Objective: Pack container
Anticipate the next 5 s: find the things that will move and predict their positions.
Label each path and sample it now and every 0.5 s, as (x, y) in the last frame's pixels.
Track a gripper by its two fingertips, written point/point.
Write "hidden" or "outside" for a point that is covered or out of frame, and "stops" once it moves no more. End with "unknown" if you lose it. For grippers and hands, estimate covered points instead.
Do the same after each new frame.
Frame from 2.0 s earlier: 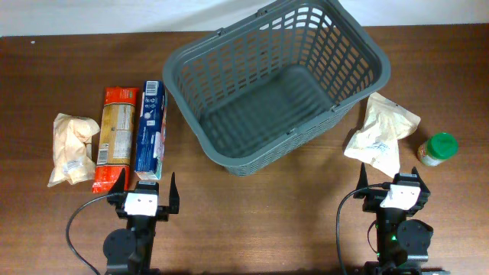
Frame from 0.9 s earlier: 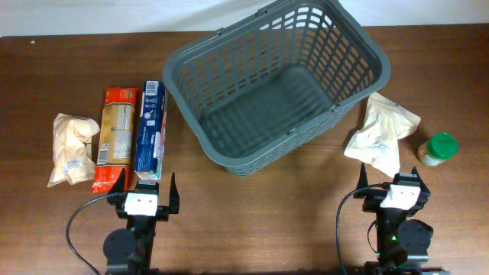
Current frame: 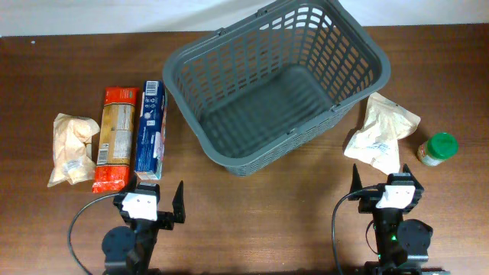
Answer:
grey plastic basket: (277, 86) (277, 86) (277, 86) (277, 86) (277, 86) (277, 86) (277, 86) (277, 85) (279, 79) (282, 72) (283, 71)
robot's left gripper: (139, 178)/(179, 182) (118, 171)/(166, 175) (95, 116)/(151, 122) (120, 120)/(149, 126) (190, 157)/(190, 157) (241, 197)/(241, 197) (260, 181)/(260, 181) (256, 173)/(256, 173) (248, 164)/(248, 164) (220, 144)/(220, 144) (207, 143)/(207, 143)
robot's right gripper: (358, 166)/(401, 166) (341, 168)/(374, 163) (355, 160)/(395, 157) (378, 92)/(410, 91) (383, 80)/(383, 80) (377, 64)/(377, 64) (367, 62)/(367, 62) (347, 74)/(347, 74) (350, 86)/(350, 86) (347, 95)/(347, 95) (342, 78)/(342, 78)

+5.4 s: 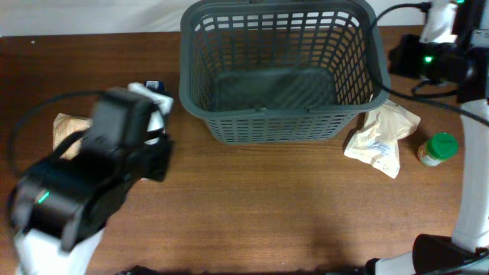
grey plastic basket: (284, 70) (284, 70) (282, 70) (270, 69) (262, 69) (254, 69) stops
blue Kleenex tissue multipack: (151, 130) (151, 130) (151, 130) (151, 130) (151, 130) (151, 130) (151, 130) (154, 130) (157, 130) (156, 130) (135, 98)
robot's left gripper: (145, 138)/(162, 142) (106, 152)/(129, 154) (106, 161)/(128, 163) (106, 163)/(128, 164) (99, 165)/(129, 167) (105, 146)/(132, 146) (125, 137)/(146, 136) (141, 137)/(159, 138) (150, 139)/(168, 140) (158, 139)/(160, 139) (142, 118)/(145, 118)
robot's right gripper: (393, 54)/(393, 54) (396, 46)/(396, 46) (382, 55)/(382, 55) (356, 58)/(356, 58) (388, 63)/(388, 63) (440, 42)/(476, 64) (458, 57)/outside (468, 59)/outside stops

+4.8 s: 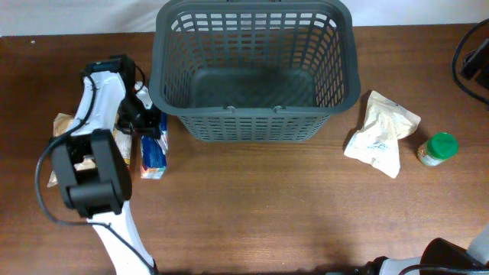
blue Kleenex tissue multipack: (155, 129) (104, 50) (186, 55) (251, 66) (248, 86) (247, 92) stops
orange spaghetti packet: (115, 139) (115, 139) (115, 139) (115, 139) (115, 139) (115, 139) (115, 139) (115, 139) (112, 130) (102, 108) (92, 67)
robot's left gripper: (156, 139)/(158, 139) (102, 60)/(106, 60) (192, 23)/(194, 27) (241, 68)/(241, 71) (235, 46)/(235, 81) (176, 6)/(211, 44) (51, 86)/(100, 84) (94, 141)/(128, 138) (105, 148)/(134, 144) (118, 145)/(120, 145) (82, 72)/(85, 72)

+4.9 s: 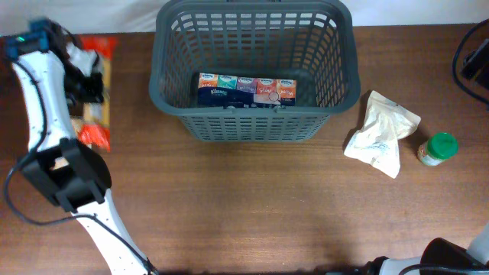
orange spaghetti packet: (96, 92) (110, 9) (248, 37) (257, 99) (258, 118) stops
beige plastic pouch: (73, 150) (73, 150) (73, 150) (73, 150) (73, 150) (73, 150) (73, 150) (73, 150) (74, 149) (74, 131) (122, 67)
robot's left gripper: (98, 102)/(100, 101) outside (243, 43)/(243, 46) (243, 103)/(243, 105) (225, 60)/(237, 87) (29, 48)/(71, 52) (49, 139)/(79, 131) (60, 156)/(90, 147) (71, 164)/(91, 157) (88, 155)/(88, 155) (77, 64)/(77, 64)

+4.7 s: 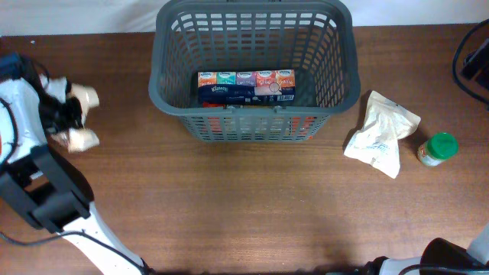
beige plastic pouch: (74, 116) (164, 24) (269, 46) (278, 89) (280, 108) stops
robot's left gripper: (80, 124)/(80, 124) (123, 24)/(123, 24) (240, 51)/(240, 51) (261, 99)/(261, 99) (250, 78)/(264, 112) (192, 30)/(233, 58) (55, 36)/(138, 59) outside/(55, 123) outside/(24, 159) stops
robot's right gripper: (469, 59)/outside (469, 59)/outside (469, 59)/outside (469, 59)/outside (469, 59)/outside (469, 59)/outside (473, 52)/outside (448, 83)/(483, 109) (433, 106)/(467, 129) (422, 139)/(452, 161) (422, 135)/(452, 157)

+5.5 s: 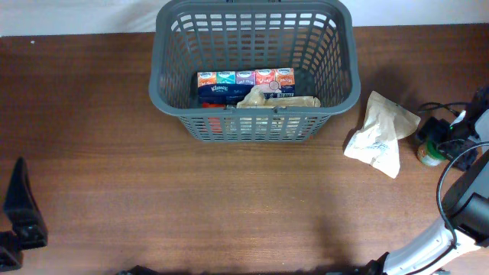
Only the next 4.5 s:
jar with green lid: (437, 149) (437, 149) (437, 149) (438, 150) (437, 146) (433, 105) (386, 48) (309, 54) (295, 84) (296, 90)
robot's right gripper: (417, 141)/(446, 163) (419, 139)/(448, 161) (422, 141)/(449, 160) (426, 144)/(448, 159) (428, 145)/(444, 157) (442, 96)/(457, 109) (357, 42)/(379, 40) (295, 44)/(312, 36) (287, 83)/(305, 77) (298, 40)/(332, 29)

